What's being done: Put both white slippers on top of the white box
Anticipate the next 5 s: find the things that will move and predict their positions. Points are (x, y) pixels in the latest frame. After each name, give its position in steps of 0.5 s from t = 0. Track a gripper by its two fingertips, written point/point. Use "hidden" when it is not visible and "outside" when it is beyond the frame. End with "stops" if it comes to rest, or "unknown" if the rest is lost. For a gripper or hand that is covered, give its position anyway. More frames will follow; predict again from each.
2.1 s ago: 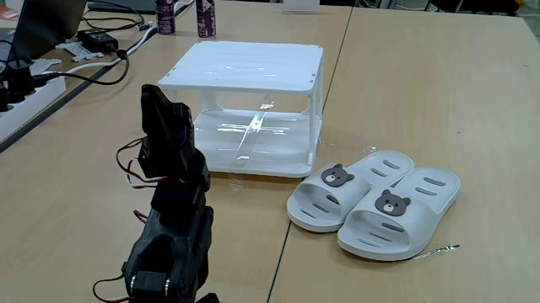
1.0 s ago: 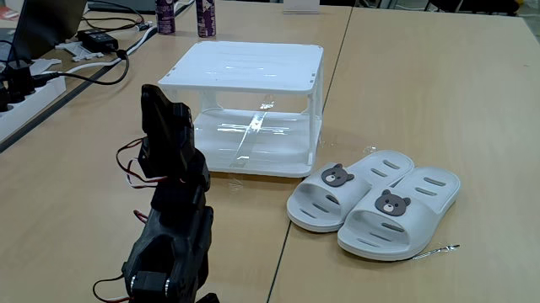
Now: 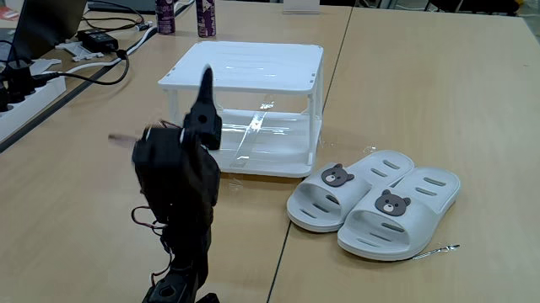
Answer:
white slipper with bear face: (349, 190) (349, 190) (349, 190) (352, 189) (357, 185) (357, 185) (363, 180) (364, 173) (364, 172) (368, 162) (386, 114)
gripper: (211, 72)/(211, 72) (223, 166)/(223, 166) (296, 191)/(296, 191) (303, 194)/(297, 210) (305, 181)/(300, 197) (313, 171)/(309, 186) (339, 166)/(336, 180) (353, 157)/(349, 171) (360, 143)/(356, 157) (356, 148)/(356, 149) (388, 85)/(387, 86)

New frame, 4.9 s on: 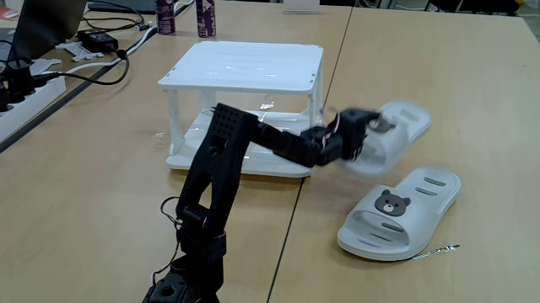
white slipper with bear face: (385, 138) (379, 39) (314, 23) (193, 19) (198, 32) (203, 45) (204, 51) (204, 56) stops
gripper: (381, 109)/(380, 110) (370, 1)/(370, 2) outside outside (202, 13)/(202, 14) (207, 21)/(207, 22) (207, 21)/(205, 35) (206, 32)/(204, 46) (204, 28)/(201, 49) (197, 19)/(194, 41) (189, 21)/(187, 35)

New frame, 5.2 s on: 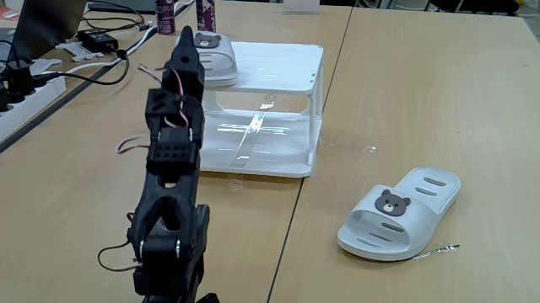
white slipper with bear face: (399, 215) (399, 215) (399, 215) (399, 215) (399, 215) (399, 213) (402, 210) (414, 180) (423, 97) (378, 30) (294, 20)
gripper: (189, 28)/(189, 28) (228, 126)/(228, 126) (327, 202)/(327, 202) (358, 211)/(354, 220) (375, 201)/(371, 213) (398, 187)/(394, 199) (397, 180)/(393, 190) (409, 173)/(409, 174) (421, 50)/(420, 51) outside outside

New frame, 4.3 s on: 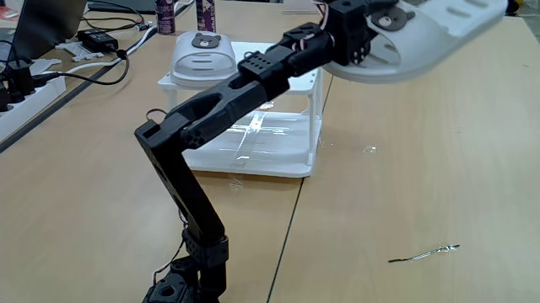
white slipper with bear face: (412, 35) (328, 24) (244, 13) (259, 28) (274, 38) (279, 40) (279, 51) (276, 58) stops
gripper: (398, 0)/(398, 1) outside outside (255, 3)/(255, 4) (263, 7)/(263, 8) (275, 13)/(275, 14) (276, 27)/(276, 27) (276, 26)/(272, 43) (270, 38)/(266, 57) (253, 14)/(250, 29) outside

